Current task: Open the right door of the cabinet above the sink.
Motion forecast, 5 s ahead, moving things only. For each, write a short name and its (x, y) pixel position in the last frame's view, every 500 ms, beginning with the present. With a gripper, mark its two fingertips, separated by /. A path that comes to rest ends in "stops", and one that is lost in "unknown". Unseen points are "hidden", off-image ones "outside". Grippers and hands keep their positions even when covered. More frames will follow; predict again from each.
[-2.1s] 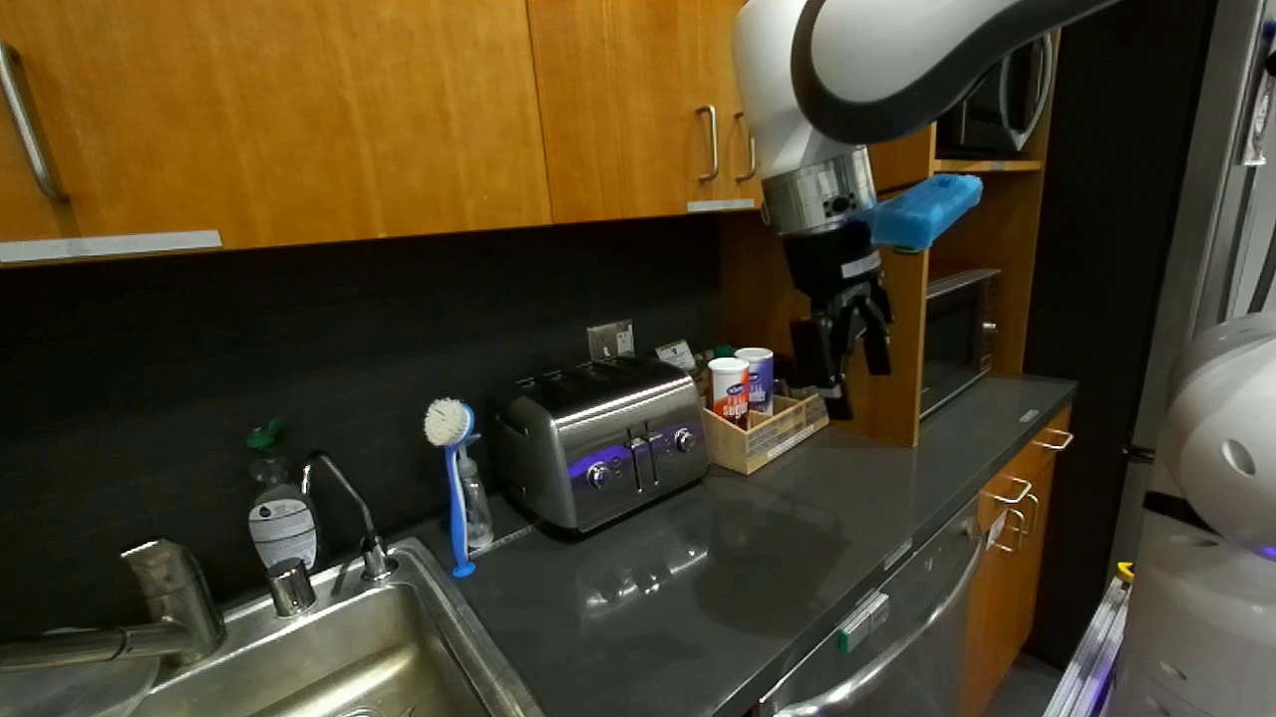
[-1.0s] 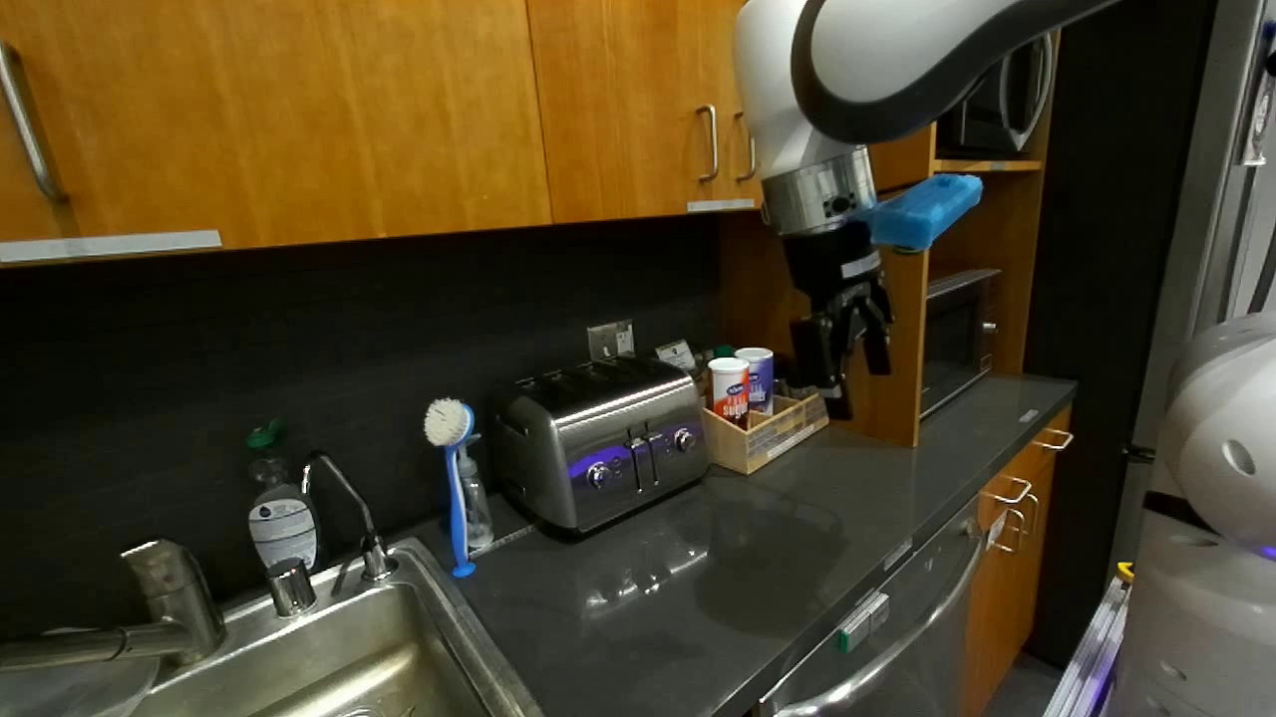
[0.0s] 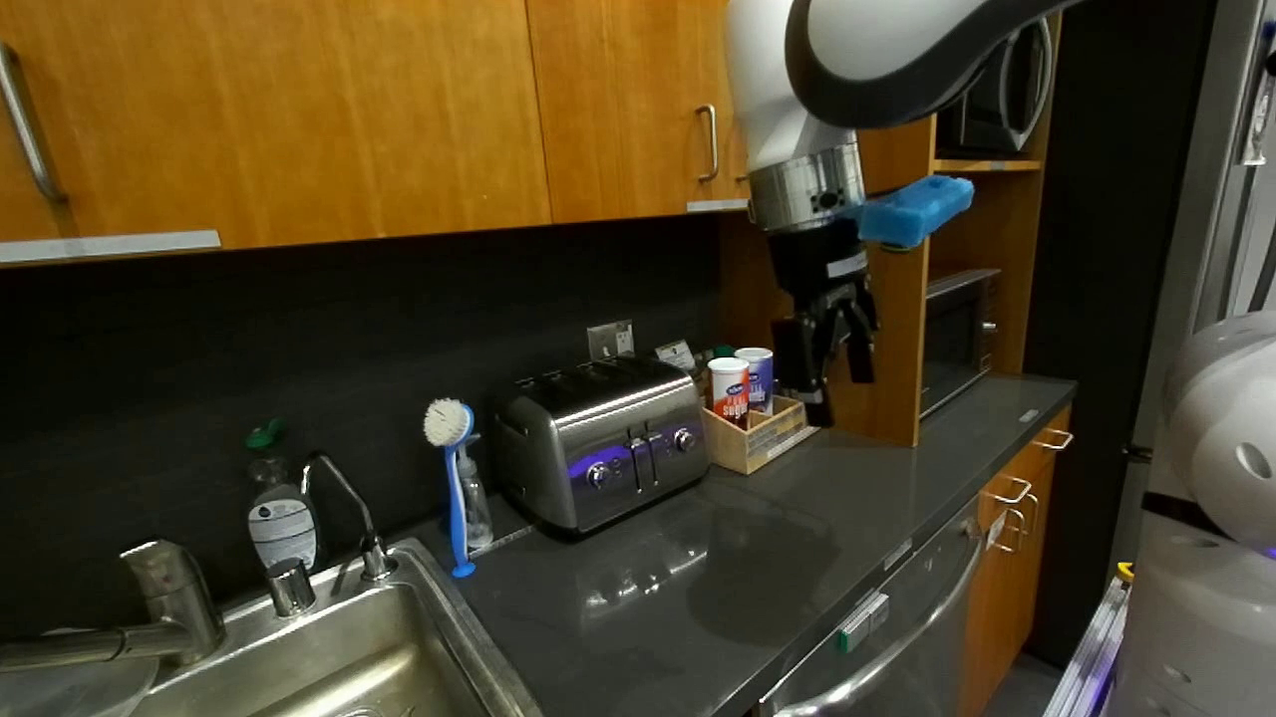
black two-finger gripper: (819, 424)/(863, 380) (602, 471)/(692, 428) (384, 518)/(521, 476) (190, 442)/(382, 409) (57, 368)/(288, 347) (16, 345)/(260, 330) (6, 290)/(234, 281) (0, 193)/(188, 193) (0, 149)/(129, 153) (0, 178)/(121, 180) (0, 173)/(126, 174)

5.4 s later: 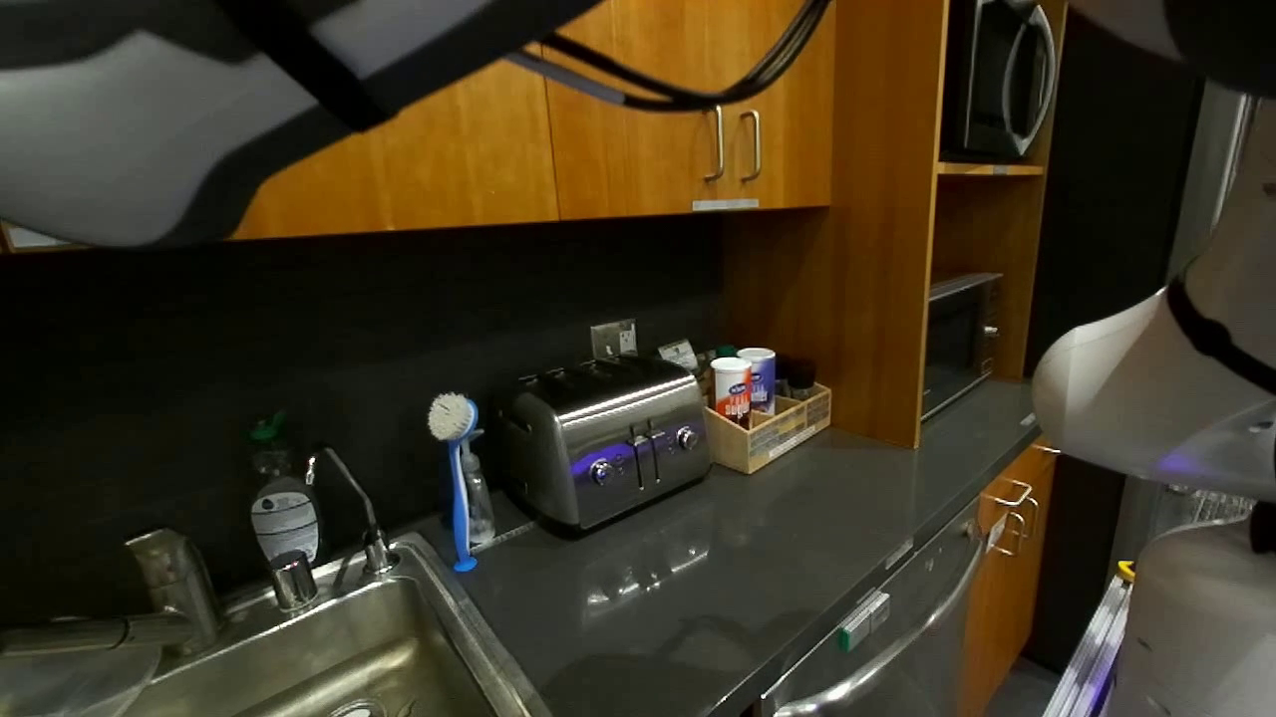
black two-finger gripper: (0, 169)/(130, 169) (0, 114)/(119, 120) (0, 120)/(110, 123) (0, 117)/(106, 121) (0, 118)/(104, 121) (3, 116)/(97, 117) (13, 99)/(77, 99) (23, 98)/(53, 98) (25, 97)/(52, 97) (26, 96)/(52, 96) (37, 93)/(66, 93)

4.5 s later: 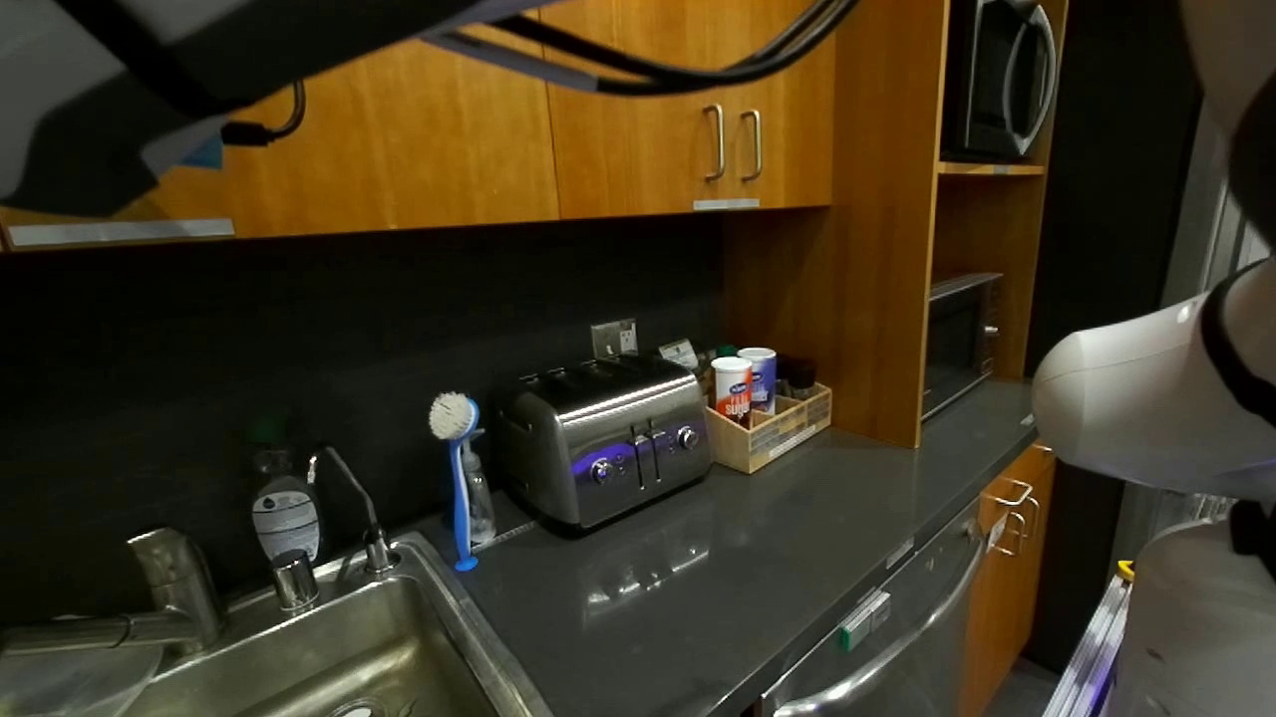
wooden cabinet door with metal handle: (271, 118) (273, 116) (276, 115) (280, 113) (288, 111) (309, 110) (341, 109) (376, 108) (439, 106) (508, 104) (564, 104)
black two-finger gripper: (26, 96)/(52, 96) (38, 92)/(67, 92) (51, 89)/(83, 89) (76, 84)/(114, 84) (111, 75)/(159, 78) (165, 66)/(216, 69) (233, 55)/(285, 58) (304, 45)/(358, 47) (413, 38)/(465, 42) (532, 38)/(575, 44) (620, 48)/(655, 41)

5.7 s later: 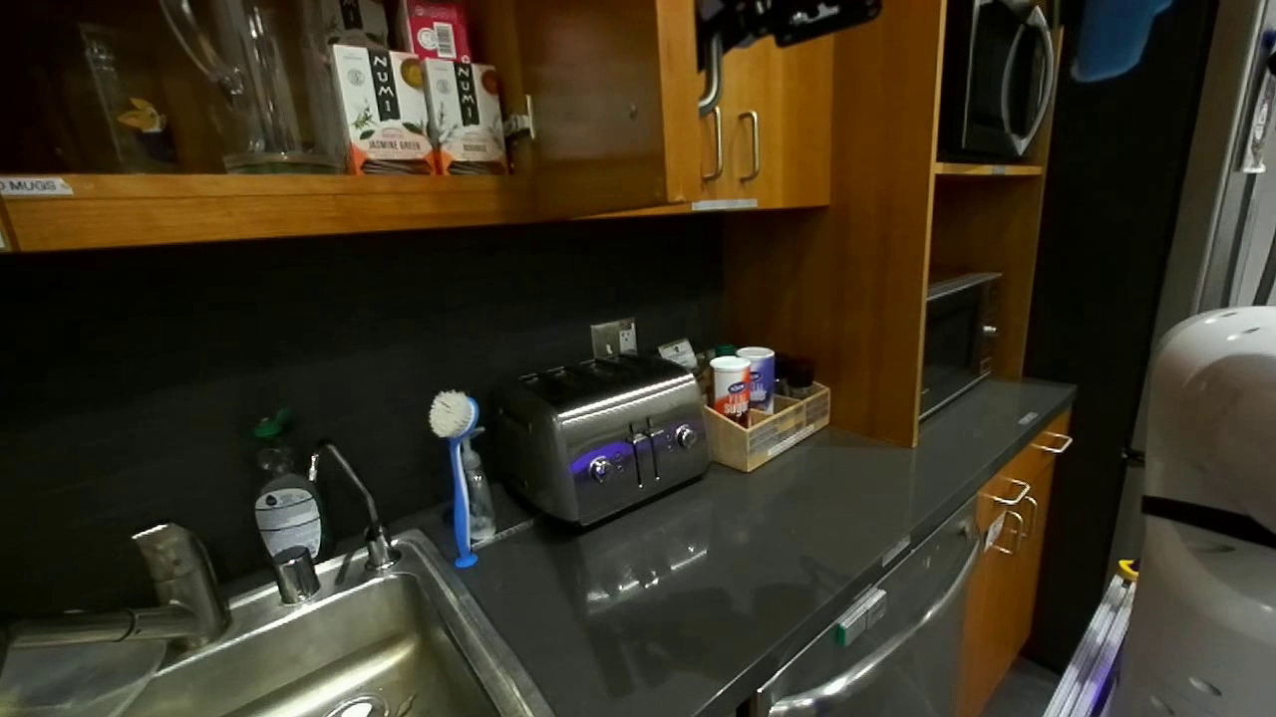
wooden cabinet door with metal handle: (608, 104) (627, 104) (642, 104) (659, 104) (676, 104) (691, 104) (712, 104) stops
black two-finger gripper: (702, 58)/(730, 40) (730, 54)/(756, 40) (758, 49)/(782, 40) (791, 48)/(815, 41) (825, 47)/(849, 43) (864, 53)/(888, 52) (906, 68)/(930, 62) (911, 72)/(935, 64) (909, 76)/(933, 67) (905, 77)/(929, 67) (892, 61)/(916, 53)

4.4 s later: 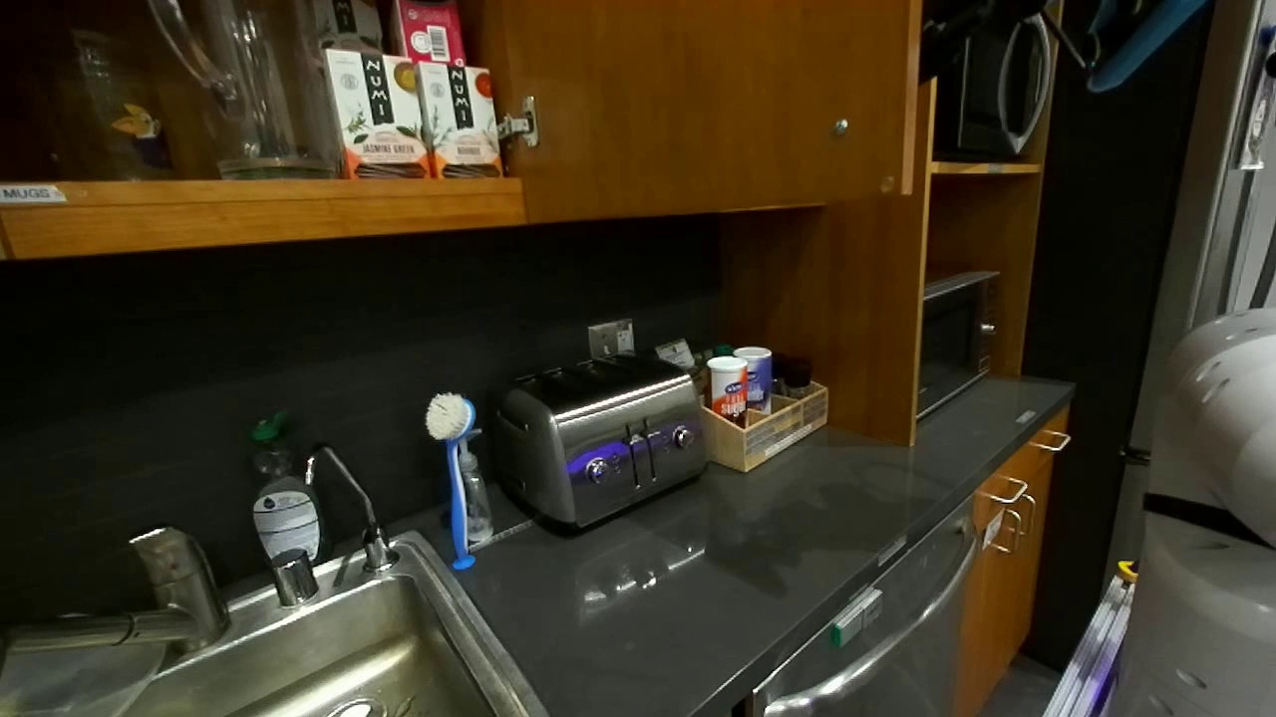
wooden cabinet door with metal handle: (712, 104) (706, 104) (701, 104) (696, 104) (691, 104) (687, 104) (682, 104) (674, 104) (665, 105) (673, 105) (679, 104)
black two-finger gripper: (907, 80)/(931, 70) (895, 64)/(919, 55) (883, 48)/(907, 41) (871, 34)/(895, 28) outside outside outside outside outside outside outside

